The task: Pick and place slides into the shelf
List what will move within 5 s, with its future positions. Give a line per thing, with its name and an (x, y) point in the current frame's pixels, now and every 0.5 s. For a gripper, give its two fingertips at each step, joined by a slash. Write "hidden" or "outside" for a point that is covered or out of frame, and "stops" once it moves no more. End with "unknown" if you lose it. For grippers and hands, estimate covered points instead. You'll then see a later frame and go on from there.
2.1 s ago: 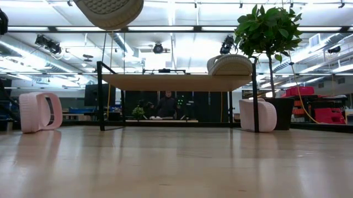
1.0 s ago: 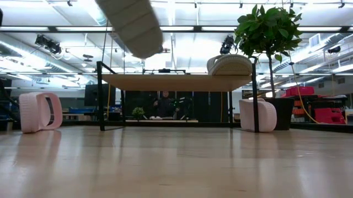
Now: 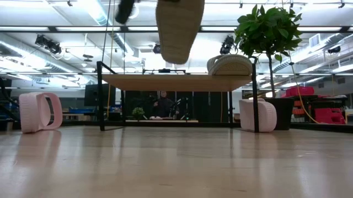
beige slide sandal: (180, 21) (192, 22) (195, 15) (185, 34) (184, 44) (184, 53) (184, 52) (190, 58) (193, 62) stops
robot's left gripper: outside outside outside (181, 17)/(181, 19) (178, 32)/(178, 34) (178, 38)/(178, 40) (179, 37)/(179, 40) (189, 47)/(189, 49) (190, 54)/(190, 56) (190, 55)/(190, 57) (190, 54)/(189, 60)

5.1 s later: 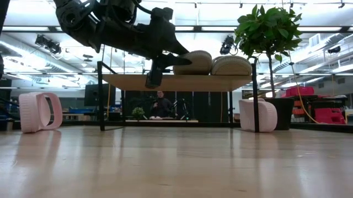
robot's left gripper: (190, 54)/(189, 60) (190, 55)/(189, 64) (191, 52)/(189, 65) (192, 49)/(189, 65) (188, 46)/(186, 63) (176, 20)/(178, 35) outside/(164, 3) (156, 4)/(159, 14) (137, 35)/(135, 42) (130, 42)/(129, 47) (130, 42)/(129, 47)
robot's right gripper: outside outside outside outside outside/(281, 4) (335, 5)/(332, 17) (324, 52)/(323, 67) (252, 27)/(260, 34) (269, 49)/(270, 49) (288, 91)/(291, 92) (274, 97)/(288, 104)

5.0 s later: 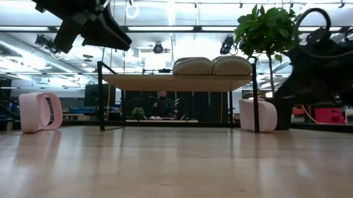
pink slide sandal: (258, 115) (258, 115) (258, 115) (259, 115) (261, 115) (271, 115) (290, 107) (298, 92) (308, 59) (266, 32) (192, 7)
robot's left gripper: (130, 42)/(129, 47) (130, 42)/(129, 47) (130, 42)/(129, 47) (130, 42)/(129, 47) (130, 42)/(129, 47) (130, 42)/(129, 47) (131, 43)/(129, 48) (131, 45)/(129, 49) (132, 36)/(129, 38) outside outside
robot's right gripper: (274, 97)/(288, 104) (263, 103)/(281, 109) (261, 108)/(279, 111) (261, 114)/(276, 116) (268, 117)/(271, 117) (283, 119)/(287, 120) (312, 100)/(316, 102) (316, 73)/(320, 76) (349, 28)/outside outside outside

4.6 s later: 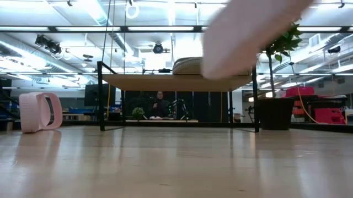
pink slide sandal: (256, 26) (176, 3) (157, 0) (164, 1) (165, 6) (162, 12) (159, 19) (157, 19) (155, 19) (154, 19) (153, 6)
robot's left gripper: outside outside outside outside outside outside outside/(160, 2) outside/(164, 2) outside/(167, 1) outside/(169, 0) outside
robot's right gripper: outside outside outside outside (182, 10)/(185, 10) (178, 9)/(181, 10) (177, 4)/(180, 5) (175, 0)/(177, 1) outside/(176, 1) outside outside

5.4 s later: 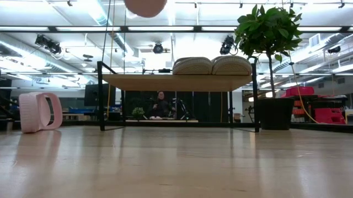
pink slide sandal: (147, 0) (145, 0) (146, 11) (147, 13) (146, 18) (152, 20) (162, 18) (158, 35) (158, 43) (158, 50) (157, 54)
robot's right gripper: outside outside outside outside outside outside (160, 1)/outside (154, 18)/(155, 16) (154, 25)/(155, 23) (156, 41)/(156, 39) (151, 44)/(152, 42)

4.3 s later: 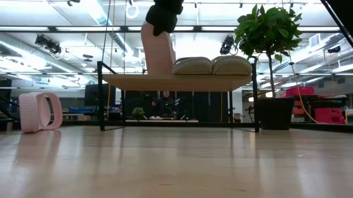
pink slide sandal: (158, 48) (157, 52) (156, 56) (155, 59) (156, 62) (156, 63) stops
robot's left gripper: outside outside outside outside outside outside outside outside (78, 11)/(71, 8) (58, 24)/(50, 20) (55, 20)/(46, 16)
robot's right gripper: (155, 34)/(156, 32) (153, 43)/(154, 41) (151, 47)/(152, 46) (152, 61)/(154, 60) (150, 64)/(154, 62) (152, 66)/(156, 63) (156, 68)/(159, 64) (156, 56)/(161, 53) (163, 30)/(167, 31) outside (81, 17)/(104, 36)

